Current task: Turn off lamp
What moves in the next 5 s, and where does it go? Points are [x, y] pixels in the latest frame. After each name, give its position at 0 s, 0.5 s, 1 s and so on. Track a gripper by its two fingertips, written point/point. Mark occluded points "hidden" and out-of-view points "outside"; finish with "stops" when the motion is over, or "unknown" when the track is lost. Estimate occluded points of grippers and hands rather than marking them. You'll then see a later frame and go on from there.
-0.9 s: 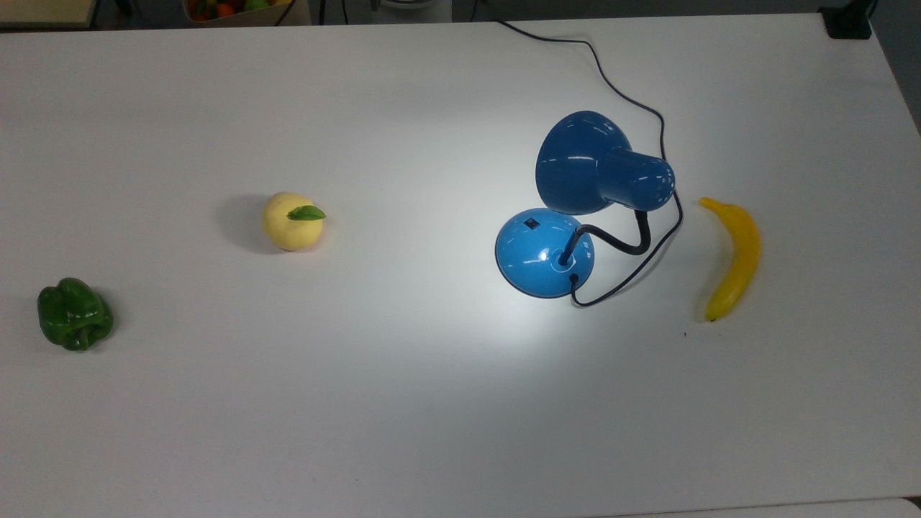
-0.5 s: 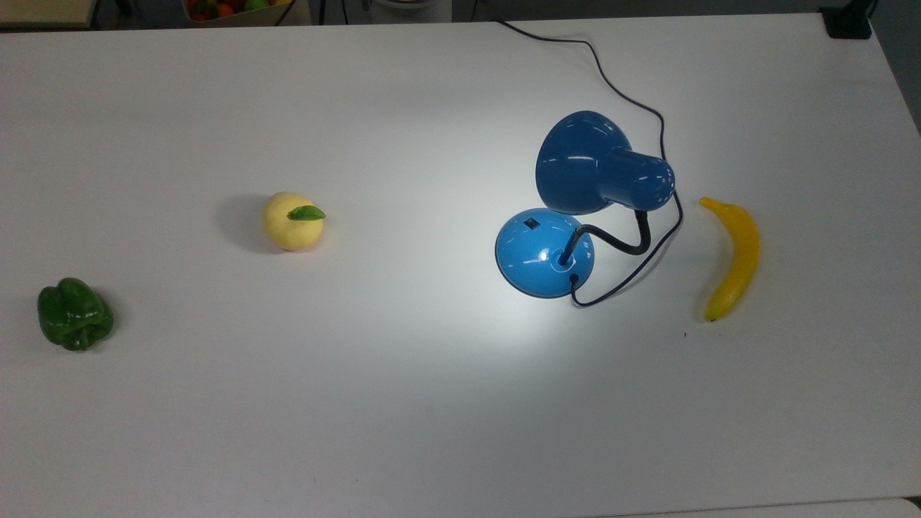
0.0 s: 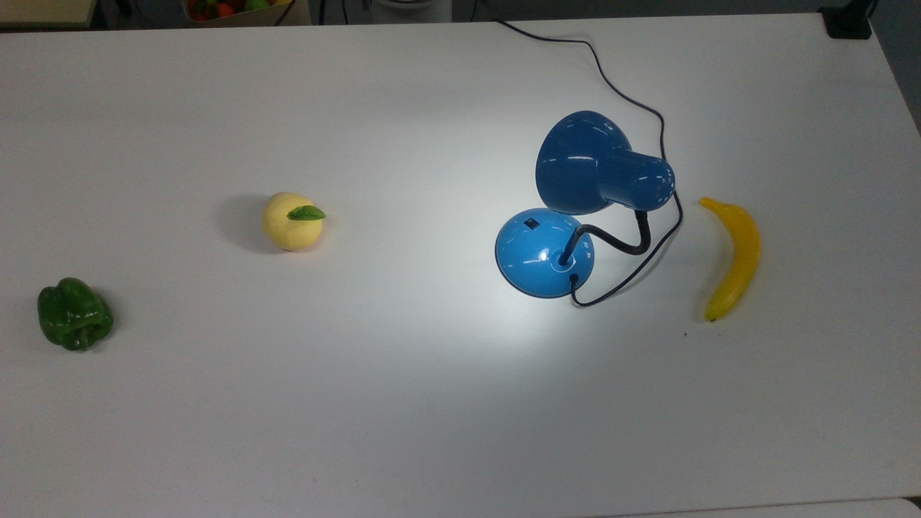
gripper: outside/[366, 5] outside/[365, 7] [325, 9]/[335, 11] [344, 23]/[344, 23] [413, 91]/[414, 91] [467, 149]/[467, 149] [502, 193]/[503, 193] [525, 211]/[525, 210] [527, 216]/[528, 216] [529, 220]/[529, 220] [529, 224]/[529, 223]

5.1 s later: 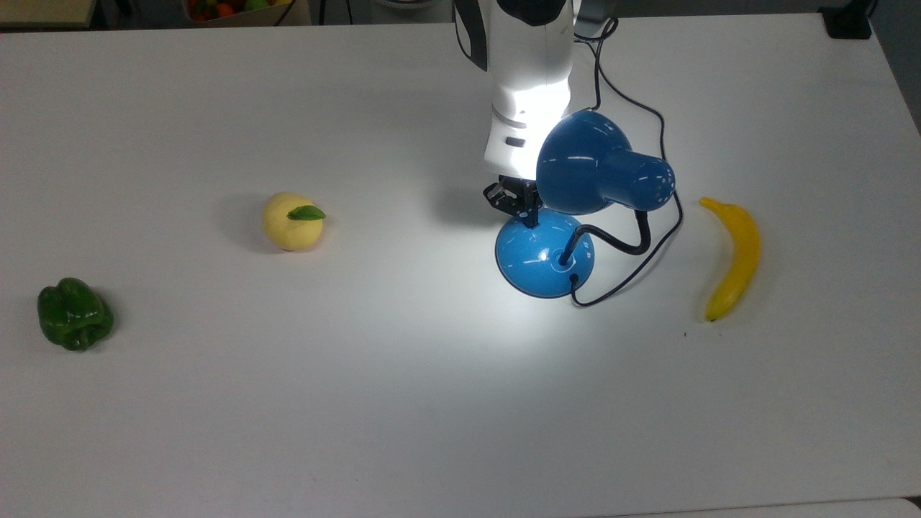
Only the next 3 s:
gripper: [529, 224]/[529, 223] [522, 213]/[523, 213] [508, 190]/[509, 190] [464, 145]/[465, 145] [396, 79]/[397, 79] [352, 26]/[359, 26] [310, 4]/[384, 9]

